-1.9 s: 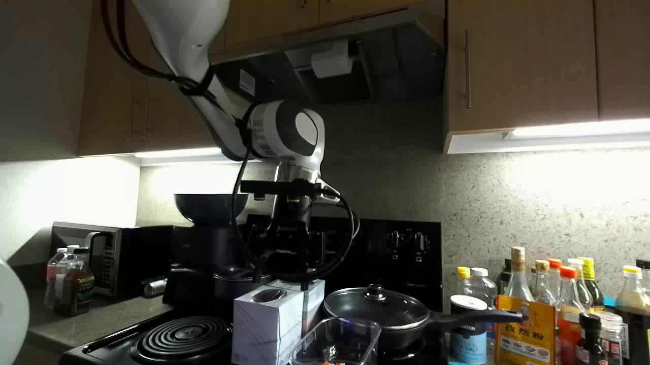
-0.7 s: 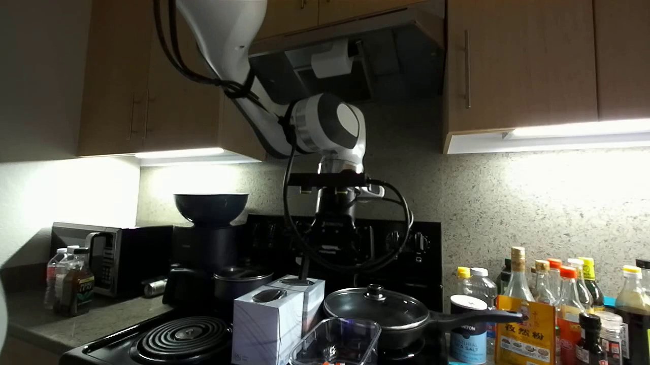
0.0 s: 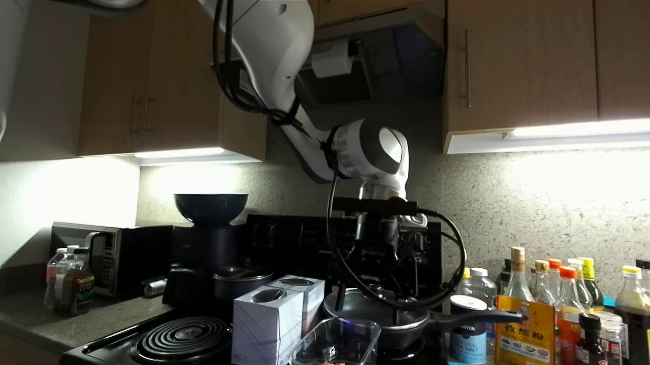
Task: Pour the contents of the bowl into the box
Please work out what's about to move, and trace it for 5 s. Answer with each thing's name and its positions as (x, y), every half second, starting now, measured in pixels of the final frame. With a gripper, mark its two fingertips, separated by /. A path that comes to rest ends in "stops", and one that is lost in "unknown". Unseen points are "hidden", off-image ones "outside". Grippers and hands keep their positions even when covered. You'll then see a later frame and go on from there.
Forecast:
clear plastic bowl: (335, 352) (335, 352) (335, 352) (335, 352) (329, 352) (328, 352) (328, 352) (327, 352) (328, 347) (321, 325) (304, 297)
orange wrapped candies: (329, 363) (329, 363) (329, 363) (329, 363) (323, 363) (321, 363) (321, 363) (320, 363) (322, 360) (319, 342) (304, 314)
gripper: (394, 323)/(342, 311) (394, 342)/(343, 330) (394, 344)/(343, 332) (380, 356)/(349, 348) (365, 353)/(361, 352) (376, 355)/(352, 348) (384, 356)/(337, 344) outside (369, 362)/(364, 361) (360, 327)/(356, 326) (330, 284)/(326, 284)

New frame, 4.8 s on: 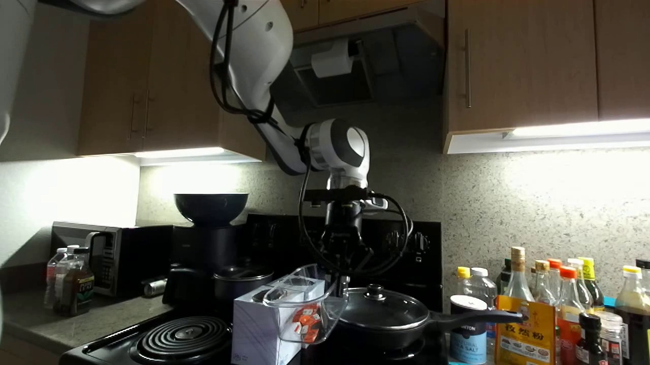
clear plastic bowl: (306, 305) (301, 285) (302, 276) (303, 268) (311, 258) (319, 249) (302, 253) (290, 246) (279, 240) (270, 237) (280, 231)
orange wrapped candies: (307, 322) (301, 302) (303, 296) (306, 290) (316, 279) (326, 270) (307, 280) (297, 271) (287, 263) (273, 261) (266, 273)
white tissue box with thin lines: (267, 327) (264, 327) (261, 327) (258, 327) stops
gripper: (340, 298)/(336, 297) (325, 269)/(322, 270) (328, 259)/(325, 261) (317, 249)/(315, 251) (315, 244)/(314, 245) (321, 229)/(320, 231) (300, 237)/(300, 239) (293, 229)/(293, 232) (268, 222)/(268, 225) (247, 224)/(247, 226) (279, 204)/(279, 207)

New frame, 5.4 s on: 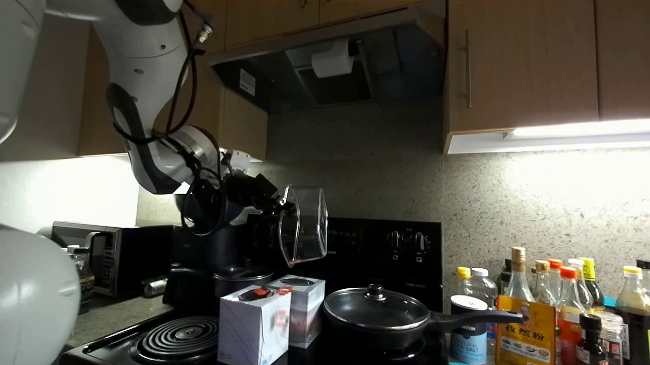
clear plastic bowl: (304, 224) (305, 235) (306, 245) (303, 250) (300, 254) (310, 266) (321, 278) (331, 296) (342, 334) (338, 348) (314, 355)
gripper: (294, 208)/(295, 210) (295, 216)/(296, 218) (296, 226)/(297, 228) (305, 221)/(305, 229) (306, 217)/(307, 230) (308, 224)/(309, 238) (319, 245)/(318, 247) (328, 279)/(327, 281) (345, 343)/(343, 343) (372, 354)/(368, 353) (338, 357)/(333, 356)

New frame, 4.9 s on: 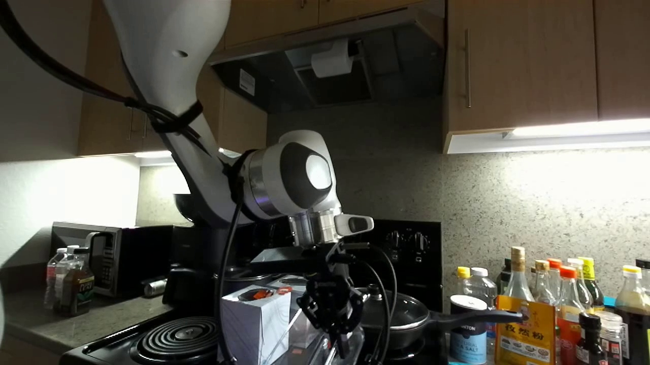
clear plastic bowl: (319, 353) (288, 363) (303, 363) (330, 360) (338, 356) stops
gripper: (347, 354)/(343, 353) outside/(310, 364) outside outside (390, 364)/(363, 361) (382, 296)/(347, 316) (329, 252)/(302, 280) (312, 252)/(282, 275) (301, 272)/(267, 291) (293, 274)/(260, 293) (301, 288)/(266, 302)

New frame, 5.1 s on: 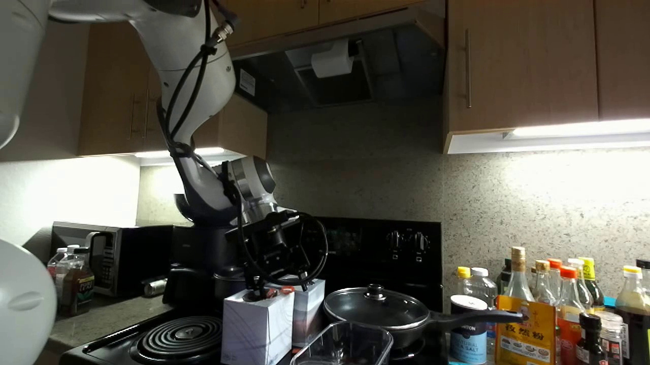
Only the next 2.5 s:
gripper: (304, 290)/(269, 304) (307, 285)/(272, 299) (301, 259)/(268, 273) (303, 247)/(272, 263) stops

